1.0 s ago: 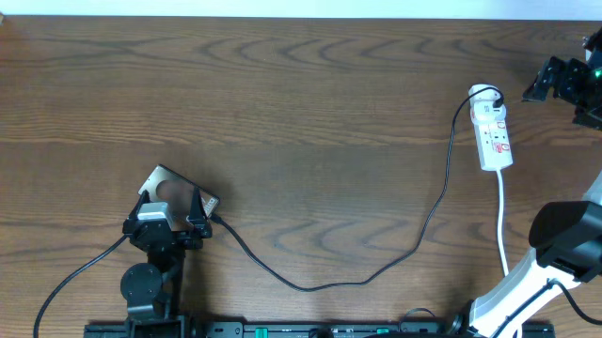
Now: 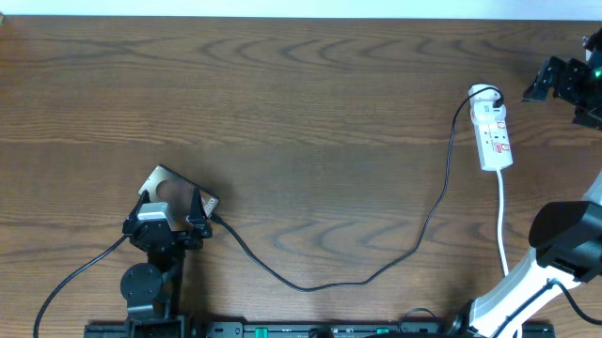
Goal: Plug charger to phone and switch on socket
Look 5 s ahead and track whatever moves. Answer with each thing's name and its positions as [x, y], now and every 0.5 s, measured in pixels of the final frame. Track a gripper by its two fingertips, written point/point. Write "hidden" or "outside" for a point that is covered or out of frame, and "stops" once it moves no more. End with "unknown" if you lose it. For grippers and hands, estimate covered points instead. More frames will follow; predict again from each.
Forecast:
robot's right gripper: [527, 96]/[575, 119] [517, 94]/[565, 115] [465, 68]/[515, 76] [451, 63]/[506, 63] [436, 107]/[492, 99] [441, 149]/[503, 139] [442, 180]/[505, 170] [447, 182]/[509, 176] [440, 188]/[495, 187] [448, 190]/[500, 194] [449, 190]/[500, 194]

